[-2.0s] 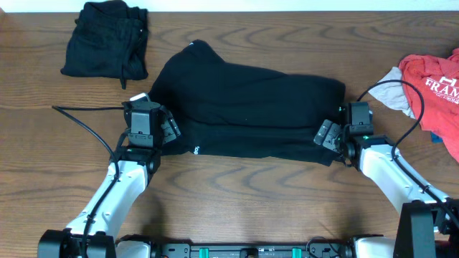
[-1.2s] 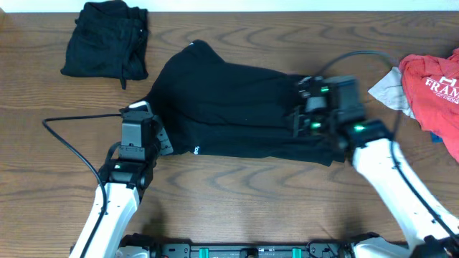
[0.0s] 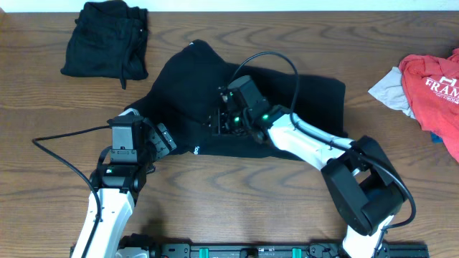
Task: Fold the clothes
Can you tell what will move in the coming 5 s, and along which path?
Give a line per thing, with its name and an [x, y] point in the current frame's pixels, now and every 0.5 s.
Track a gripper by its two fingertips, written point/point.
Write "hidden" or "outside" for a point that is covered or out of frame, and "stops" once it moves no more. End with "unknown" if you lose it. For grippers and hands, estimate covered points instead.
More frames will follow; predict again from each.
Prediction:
robot's left gripper: [142, 147]/[168, 131] [142, 151]/[168, 135] [139, 155]/[168, 137] [139, 155]/[168, 138] [139, 159]/[168, 142] [139, 160]/[168, 143] [139, 160]/[168, 142] [151, 142]/[179, 129] [161, 143]/[188, 132] [155, 141]/[183, 132] [151, 141]/[166, 135]
robot's right gripper: [202, 125]/[215, 127] [192, 138]/[206, 141] [195, 136]/[209, 139] [192, 137]/[205, 141] [193, 135]/[196, 136] [196, 109]/[196, 109] [188, 96]/[213, 101] [223, 90]/[252, 93] [279, 117]/[315, 121] [298, 142]/[333, 147] [308, 151]/[313, 152]

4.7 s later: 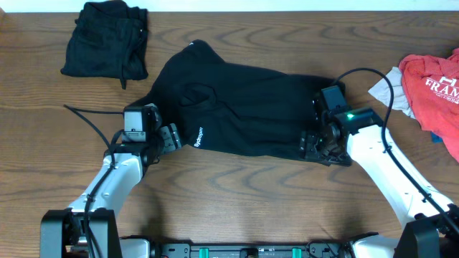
black T-shirt with white logo: [239, 108] [239, 108] [239, 108] [239, 108] [239, 108] [238, 108] [234, 111] [229, 114] [225, 115] [226, 115] [230, 116]
robot's left gripper: [154, 142]/[176, 134] [153, 139]/[165, 135] [147, 134]/[176, 126] [171, 139]/[172, 138] [167, 145]/[167, 145] [160, 146]/[160, 145] [142, 156]/[143, 156] [129, 148]/[129, 147] [128, 149]/[128, 149] [128, 149]/[129, 149] [122, 155]/[134, 147]
robot's right gripper: [305, 154]/[331, 158] [306, 151]/[307, 151] [300, 148]/[307, 149] [300, 148]/[300, 148] [295, 146]/[295, 146] [282, 150]/[282, 150] [302, 146]/[302, 146] [315, 134]/[317, 135] [300, 141]/[302, 141] [305, 151]/[306, 151] [325, 154]/[327, 154]

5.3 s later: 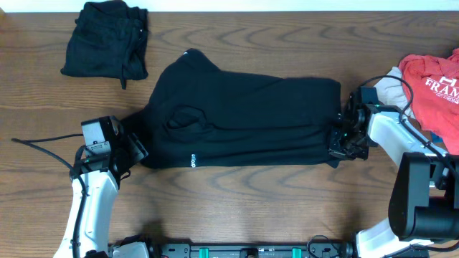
black T-shirt with white logo: [236, 117] [245, 119] [251, 120] stops
robot's left gripper: [118, 160]/[138, 146] [119, 161]/[139, 147] [140, 151]/[160, 143] [179, 138]/[191, 136] [179, 151]/[183, 150] [169, 166]/[174, 164] [150, 165]/[166, 157] [123, 179]/[151, 156] stops
robot's right gripper: [335, 154]/[337, 155] [347, 156]/[359, 160] [337, 125]/[368, 135] [275, 101]/[296, 103] [240, 99]/[260, 100] [232, 103]/[252, 102] [220, 119]/[238, 109] [216, 125]/[231, 109] [195, 137]/[206, 117] [198, 141]/[206, 123] [200, 130]/[200, 129]

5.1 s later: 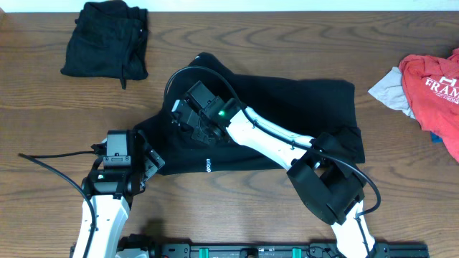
robot's left gripper: [122, 181]/[150, 158] [122, 181]/[150, 158] [122, 182]/[150, 159] [122, 182]/[150, 159] [121, 181]/[150, 159] [118, 186]/[148, 163] [88, 199]/[112, 167] [83, 207]/[105, 173] [85, 206]/[107, 172] [117, 154]/[145, 135] [155, 106]/[183, 95]
robot's right gripper: [200, 129]/[200, 129] [203, 111]/[203, 111] [208, 95]/[216, 84] [197, 120]/[207, 107] [175, 158]/[184, 148] [159, 165]/[168, 154] [162, 157]/[170, 149] [164, 164]/[172, 158] [159, 155]/[177, 139] [306, 46]/[337, 47] [333, 65]/[363, 71]

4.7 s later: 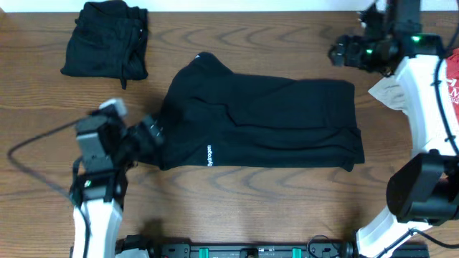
robot's left gripper: [134, 126]/[163, 114] [158, 83]/[186, 74] [167, 55]/[193, 53] [177, 63]/[201, 62] [185, 66]/[207, 66] [188, 69]/[204, 68] [188, 70]/[203, 69] [189, 71]/[202, 70] [195, 72]/[196, 72] stops
robot's right gripper: [332, 54]/[361, 60] [334, 75]/[365, 79] [326, 97]/[354, 99] [325, 95]/[353, 97] [326, 94]/[355, 96] [327, 89]/[355, 90] [331, 76]/[360, 76] [327, 82]/[354, 82] [334, 83]/[350, 84] [345, 80]/[349, 81] [345, 80]/[345, 80]

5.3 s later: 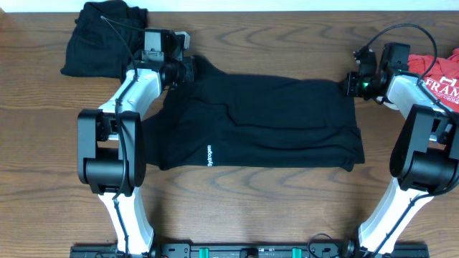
black T-shirt with white logo: [250, 119] [250, 120] [250, 124] [250, 130] [250, 136] stops
robot's left gripper: [193, 69]/[193, 69] [192, 74]/[193, 74] [189, 86]/[189, 86] [187, 97]/[188, 97] [184, 112]/[185, 112] [171, 131]/[178, 130] [158, 135]/[167, 134] [151, 95]/[183, 94] [164, 111]/[193, 109] [173, 115]/[201, 114] [184, 123]/[197, 122]
robot's right gripper: [342, 85]/[342, 85] [346, 79]/[346, 79] [345, 90]/[345, 90] [349, 97]/[349, 97] [351, 111]/[351, 111] [352, 125]/[354, 126] [350, 130]/[366, 135] [315, 103]/[331, 108] [291, 103]/[309, 104] stops

